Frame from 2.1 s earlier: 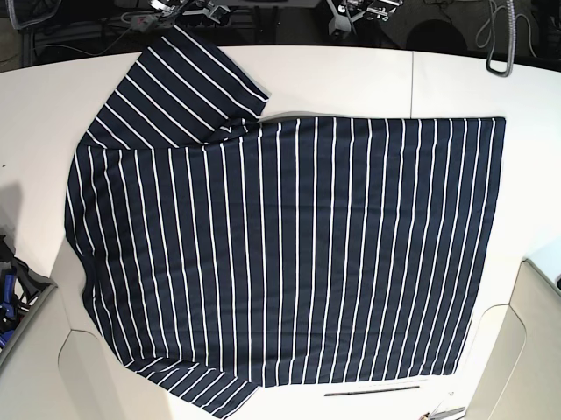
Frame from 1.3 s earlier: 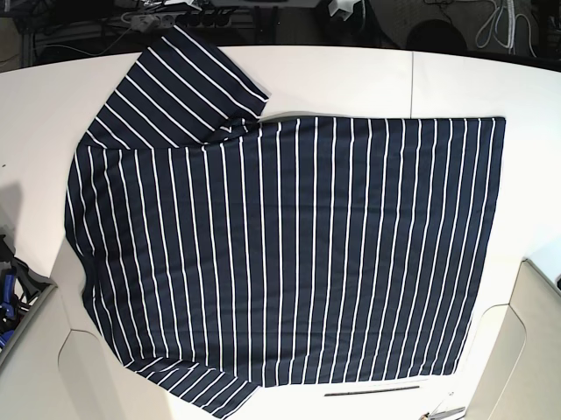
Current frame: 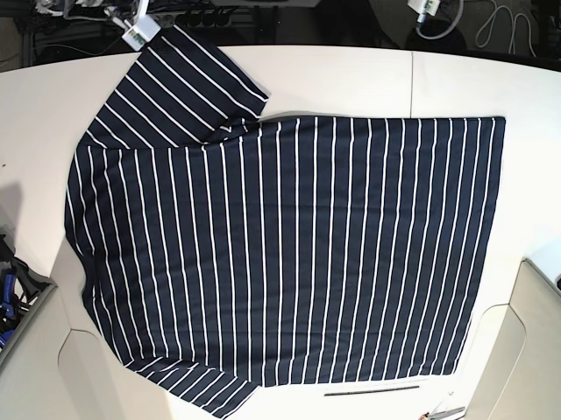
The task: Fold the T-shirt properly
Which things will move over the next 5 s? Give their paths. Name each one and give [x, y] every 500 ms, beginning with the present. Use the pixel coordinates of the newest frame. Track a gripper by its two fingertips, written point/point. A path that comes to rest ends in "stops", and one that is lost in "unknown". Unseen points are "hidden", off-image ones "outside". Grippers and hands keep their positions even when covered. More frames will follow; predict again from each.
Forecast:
navy striped T-shirt: [273, 238] [273, 238] [273, 238] [273, 238] [273, 238] [273, 238] [273, 238] [273, 239] [274, 246] [275, 268] [277, 288]
robot's left gripper: outside [424, 20]/[413, 18] [457, 43]/[438, 40] [490, 94]/[463, 87] [524, 132]/[499, 133] [511, 133]/[490, 136] [487, 130]/[466, 130] [473, 126]/[471, 126] [491, 152]/[489, 152] [505, 199]/[503, 198] [496, 239]/[494, 238]
robot's right gripper: outside [127, 71]/[110, 78] [97, 94]/[81, 95] [109, 86]/[94, 85] [141, 87]/[126, 86] [164, 88]/[150, 87] [166, 89]/[152, 88] [159, 89]/[159, 89] [142, 127]/[142, 127] [130, 197]/[129, 197] [121, 272]/[121, 272]

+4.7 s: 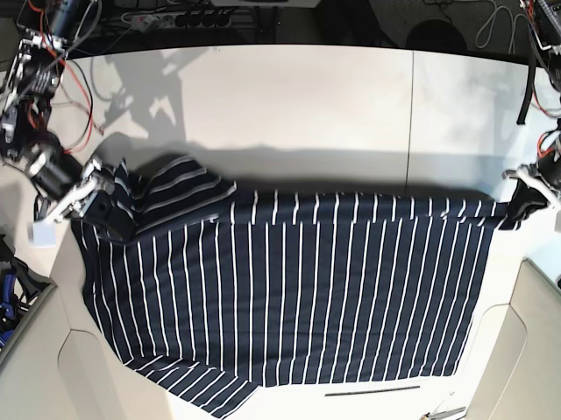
navy striped T-shirt: [276, 280] [277, 293] [277, 294] [277, 294] [277, 294] [277, 294] [277, 294] [272, 286] [270, 252] [267, 216] [260, 193]
robot's left gripper: [508, 217]/[505, 217] [489, 252]/[487, 251] [484, 253]/[471, 253] [522, 248]/[509, 254] [512, 217]/[495, 226] [482, 221]/[464, 229] [470, 223]/[469, 224] [471, 237]/[470, 237] [476, 182]/[474, 182] [466, 130]/[464, 129] [460, 109]/[458, 108]
robot's right gripper: [125, 233]/[124, 233] [125, 285]/[125, 285] [141, 286]/[126, 277] [98, 289]/[82, 274] [78, 235]/[62, 219] [94, 222]/[79, 205] [107, 215]/[105, 213] [88, 222]/[87, 221] [81, 158]/[79, 157] [76, 122]/[75, 122] [53, 100]/[52, 100]

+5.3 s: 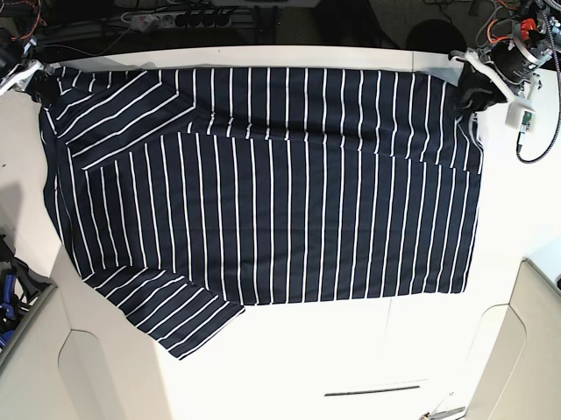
navy striped T-shirt: [258, 190] [258, 190] [258, 190] [258, 190] [258, 190] [258, 190] [259, 189] [259, 189] [257, 178] [252, 166] [248, 155]
robot's left gripper: [464, 110]/[450, 106] [515, 133]/[498, 129] [524, 188]/[501, 183] [510, 234]/[485, 234] [490, 261]/[467, 267] [474, 260]/[452, 269] [448, 264]/[443, 266] [449, 278]/[448, 278] [483, 262]/[482, 262] [482, 230]/[481, 229] [465, 185]/[464, 184]
robot's right gripper: [52, 101]/[49, 100] [6, 145]/outside [21, 243]/[3, 236] [62, 281]/[45, 270] [68, 260]/[52, 249] [86, 260]/[70, 249] [99, 261]/[89, 253] [98, 257]/[97, 256] [76, 258]/[75, 258] [60, 216]/[58, 216] [57, 182]/[56, 181]

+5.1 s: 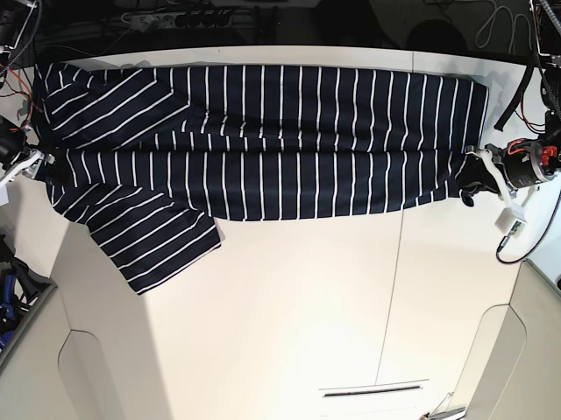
navy striped T-shirt: [247, 152] [247, 152] [247, 152] [249, 152] [253, 146] [258, 138] [256, 131] [255, 125] stops
robot's left gripper: [459, 185]/[457, 184] [456, 184]/[455, 183] [456, 184]/[455, 183] [456, 184]/[455, 183] [459, 194]/[457, 193] [462, 192]/[461, 190] [482, 165]/[481, 163] [467, 137]/[465, 136] [477, 145]/[462, 135] [510, 162]/[486, 150] [497, 140]/[471, 134]
robot's right gripper: [63, 184]/[52, 180] [54, 240]/[34, 232] [101, 245]/[79, 238] [128, 243]/[121, 241] [113, 257]/[112, 257] [64, 212]/[63, 212] [61, 166]/[60, 166] [68, 136]/[68, 136] [75, 124]/[56, 122] [5, 133]/outside [44, 154]/[44, 154]

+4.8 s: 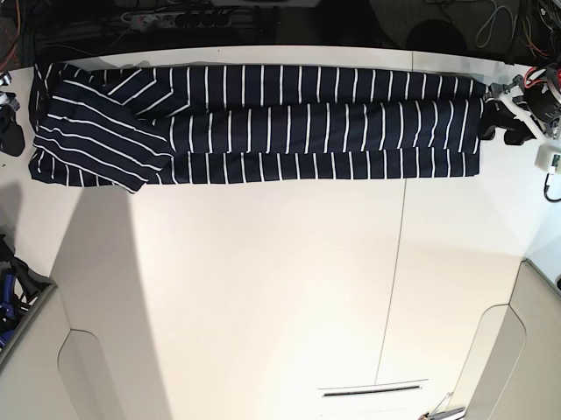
navy striped T-shirt: [255, 124] [255, 124] [255, 124] [255, 124] [252, 127] [250, 136] [235, 137] [210, 132] [186, 128] [187, 128] [191, 129]
robot's left gripper: [502, 147]/[474, 138] [497, 133]/[472, 129] [494, 132]/[471, 129] [463, 124]/[440, 120] [440, 132]/[438, 131] [456, 177]/[453, 175] [354, 164]/[351, 161] [241, 125]/[238, 121] [225, 134]/[203, 112] [220, 129]/[199, 106] [220, 130]/[199, 107]
robot's right gripper: [13, 151]/[13, 151] [84, 144]/[84, 144] [94, 131]/[94, 131] [103, 128]/[103, 128] [104, 132]/[104, 132] [50, 158]/[50, 158] [46, 157]/[46, 157] [49, 157]/[34, 151] [36, 154]/[17, 146] [49, 134]/[33, 125] [77, 139]/[64, 134]

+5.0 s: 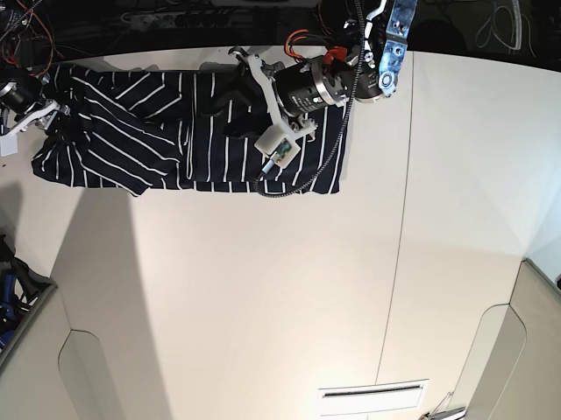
navy striped T-shirt: [191, 129] [167, 136] [118, 175] [163, 160] [173, 157] stops
robot's left gripper: [220, 130]/[199, 107] [220, 144]/[198, 116] [283, 159]/[258, 137] [289, 148]/[264, 129] [338, 168]/[312, 154] [265, 141]/[260, 135] [167, 118]/[165, 114] [190, 114]/[188, 110] [235, 125]/[233, 122] [187, 103]/[185, 99] [188, 107]/[186, 104]
robot's right gripper: [77, 139]/[64, 134] [43, 154]/[41, 153] [5, 221]/[2, 221] [161, 180]/[153, 185] [233, 134]/[214, 151] [133, 246]/[126, 249] [124, 259]/[124, 259] [129, 257]/[129, 257] [130, 255]/[129, 255] [131, 256]/[131, 256] [143, 249]/[143, 249]

